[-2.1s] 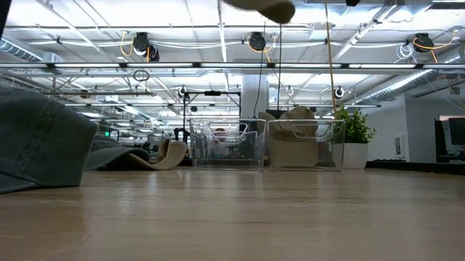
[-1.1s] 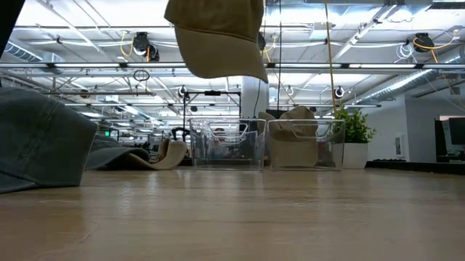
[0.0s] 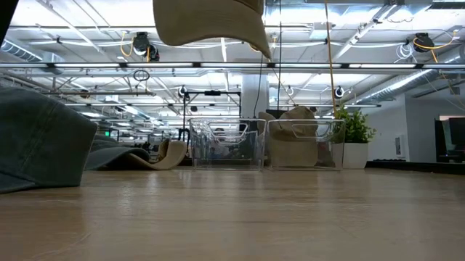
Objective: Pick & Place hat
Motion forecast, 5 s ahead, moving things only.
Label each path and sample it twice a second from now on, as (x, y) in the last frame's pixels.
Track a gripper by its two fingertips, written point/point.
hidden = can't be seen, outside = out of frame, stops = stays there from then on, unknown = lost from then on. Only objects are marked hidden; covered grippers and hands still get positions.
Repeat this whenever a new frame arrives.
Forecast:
tan baseball cap: (211, 15) (225, 15) (251, 21) (276, 27) (289, 39) (294, 57) (288, 86) (287, 112) (288, 122) (289, 128) (292, 136)
robot's right gripper: outside outside outside outside outside (294, 25)/(294, 25) (287, 51)/(287, 51) (290, 75)/(290, 75) (297, 91)/(297, 91) (294, 95)/(295, 94) (294, 72)/(299, 71)

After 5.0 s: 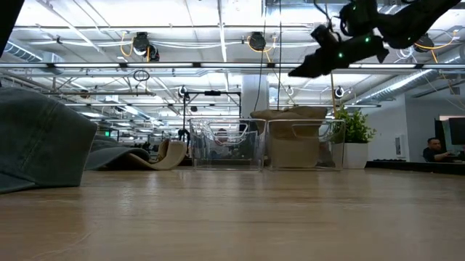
tan baseball cap: (151, 157) (151, 157) (151, 157) (151, 157) (151, 157) (151, 157) (151, 157) (151, 157) (151, 157) (156, 147) (156, 124)
grey-green baseball cap: (103, 154) (103, 154) (103, 154) (103, 154) (103, 154) (103, 154) (103, 154) (103, 154) (103, 154) (105, 152) (106, 142)
robot's left gripper: outside (207, 27)/(209, 9) (200, 36)/(202, 21) (192, 54)/(188, 45) (179, 86)/(171, 77) (184, 113)/(174, 109) (182, 131)/(170, 127) (182, 145)/(169, 141) (176, 144)/(174, 143) (171, 141)/(170, 141) (170, 98)/(170, 98)
robot's right gripper: (294, 72)/(299, 71) (293, 32)/(298, 38) outside outside outside outside outside outside outside outside outside

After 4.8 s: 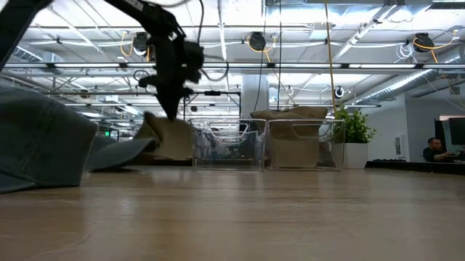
tan baseball cap: (158, 141) (158, 103) (165, 74) (174, 53) (183, 18) (190, 8) (194, 7) (198, 5) (210, 4) (231, 3) (240, 2)
grey-green baseball cap: (105, 151) (109, 136) (114, 136) (117, 149) (132, 153) stops
robot's left gripper: (172, 119)/(172, 119) (165, 73)/(164, 73) (176, 46)/(176, 46) (180, 24)/(180, 24) outside outside outside outside outside outside outside

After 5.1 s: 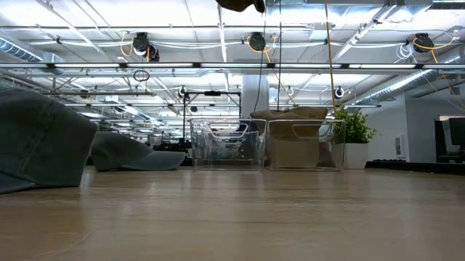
tan baseball cap: (241, 2) hidden hidden hidden hidden hidden hidden hidden (225, 2) (227, 6) (243, 6)

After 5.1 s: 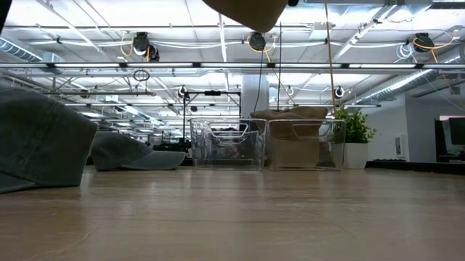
tan baseball cap: (247, 6) (245, 7) (243, 7) hidden hidden hidden (303, 28) (299, 57) (296, 87) (295, 111) (296, 126)
robot's right gripper: outside outside outside outside outside outside outside (293, 30)/(293, 30) (287, 57)/(287, 57) (287, 76)/(287, 76) (290, 88)/(290, 87)

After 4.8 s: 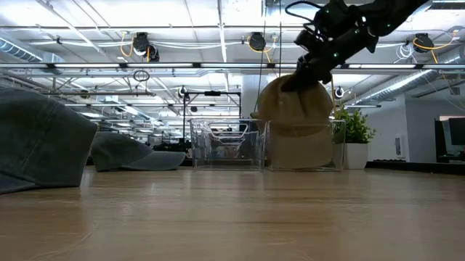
tan baseball cap: (296, 122) (296, 131) stops
robot's right gripper: (287, 85)/(287, 84) (293, 70)/(294, 68) (294, 72)/(294, 72) (280, 21)/(280, 21) outside outside outside outside outside outside outside

